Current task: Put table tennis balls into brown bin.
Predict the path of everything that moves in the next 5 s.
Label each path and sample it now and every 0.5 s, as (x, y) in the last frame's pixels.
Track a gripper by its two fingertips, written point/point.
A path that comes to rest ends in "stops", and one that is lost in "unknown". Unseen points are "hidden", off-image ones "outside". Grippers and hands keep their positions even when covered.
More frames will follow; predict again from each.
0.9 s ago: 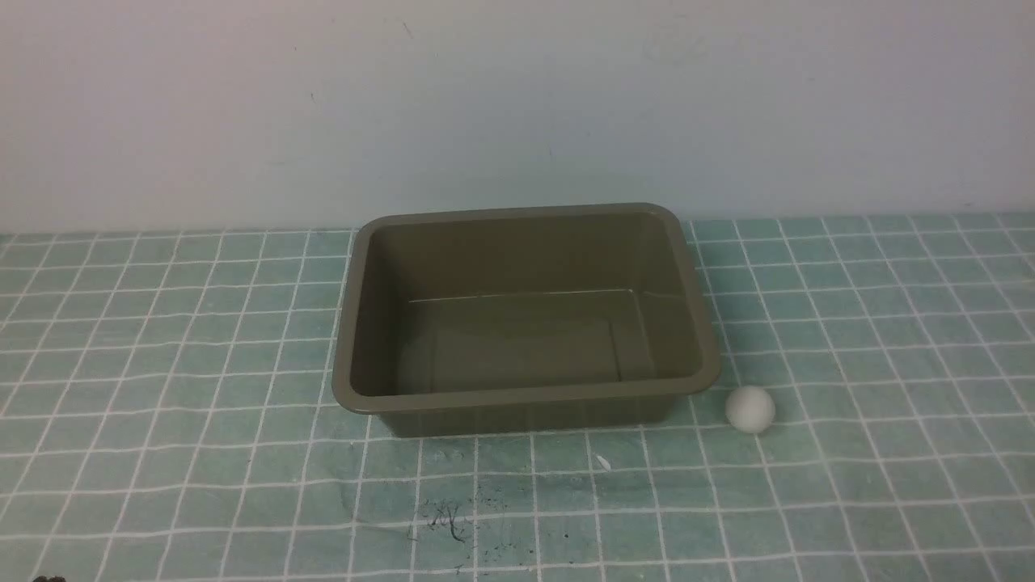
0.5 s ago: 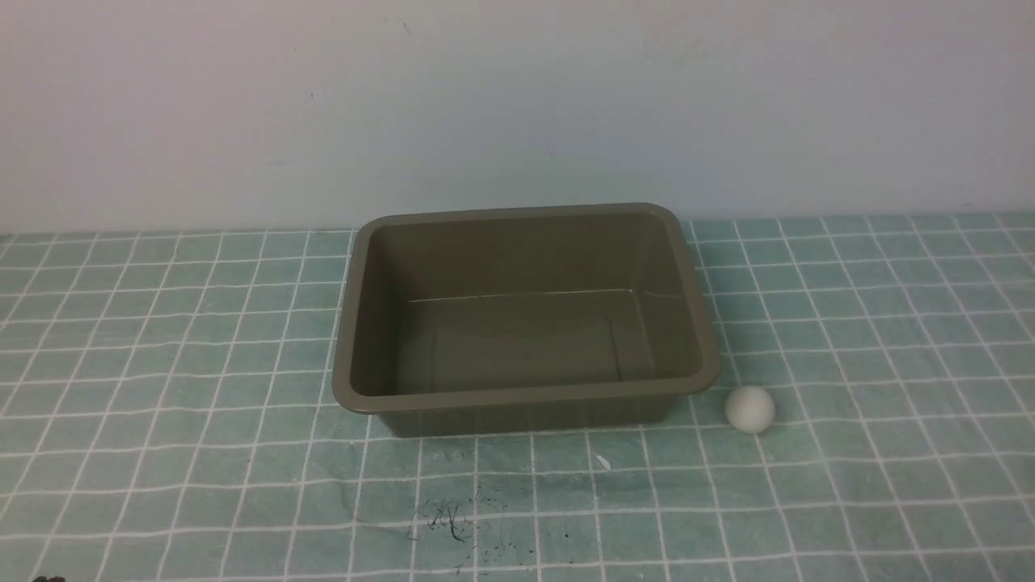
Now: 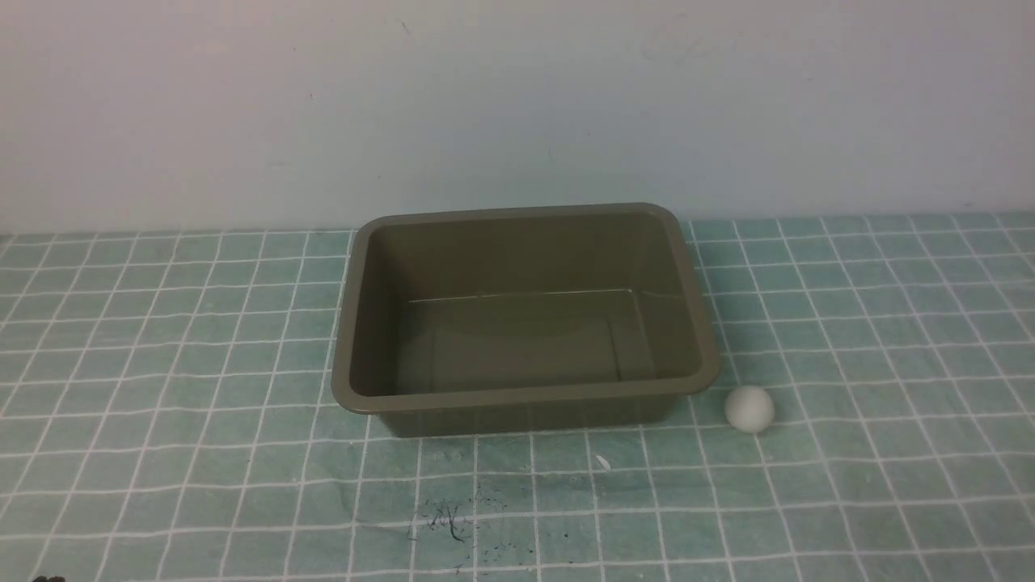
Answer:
white table tennis ball: (749, 409) (749, 409) (749, 409) (749, 409) (761, 409) (778, 404) (645, 265) (550, 336) (495, 297) (456, 301) (463, 297)
robot's right gripper: outside outside (1013, 358)/(1014, 358) (810, 361)/(831, 360) (738, 387)/(798, 386) (749, 405)/(790, 404) (623, 262)/(665, 258) (698, 141)/(721, 135) outside outside outside

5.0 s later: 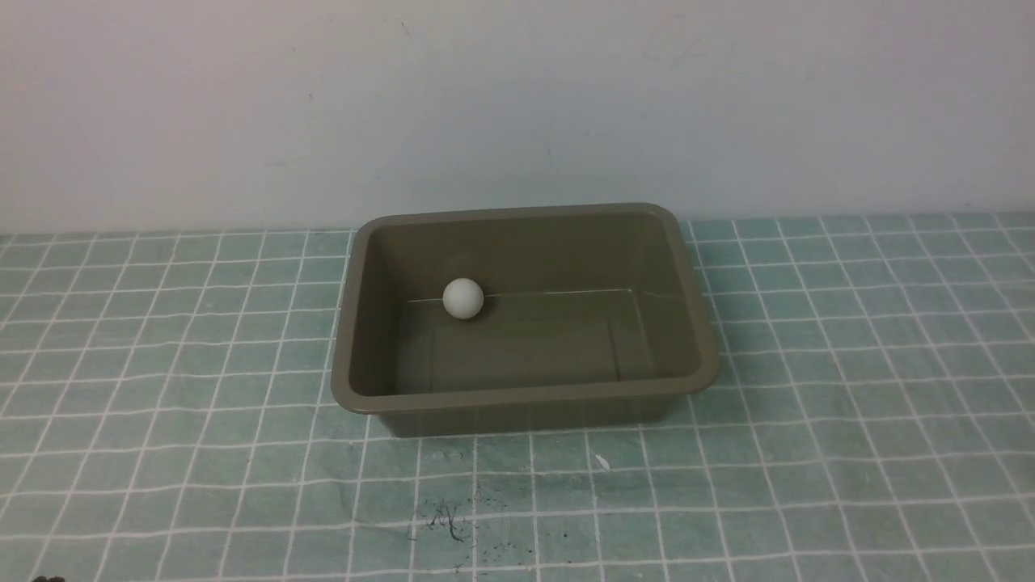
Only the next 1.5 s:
white table tennis ball: (463, 297) (493, 304) stops

